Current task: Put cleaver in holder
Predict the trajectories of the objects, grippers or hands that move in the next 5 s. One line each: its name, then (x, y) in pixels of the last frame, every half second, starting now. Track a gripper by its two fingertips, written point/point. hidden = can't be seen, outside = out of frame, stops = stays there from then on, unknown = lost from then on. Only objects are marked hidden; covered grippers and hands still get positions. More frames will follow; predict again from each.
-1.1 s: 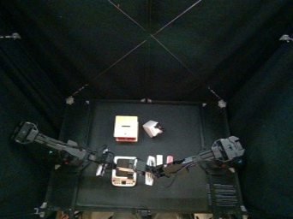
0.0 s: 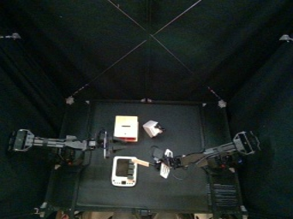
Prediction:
small cleaver with black handle: (145, 163) (152, 146) (157, 135) (157, 132) (156, 131) (157, 131) (156, 131) (156, 131) stops
robot's left gripper: (125, 141)/(124, 150) (126, 129)/(127, 138) stops
robot's right gripper: (152, 168)/(153, 164) (158, 151)/(160, 149) (163, 141)/(166, 139) (163, 140)/(166, 137) (163, 140)/(165, 137) (163, 139)/(166, 137) (163, 139)/(165, 137) (162, 138)/(165, 136) (162, 138)/(165, 136) (161, 137)/(164, 134) (159, 136)/(162, 133)

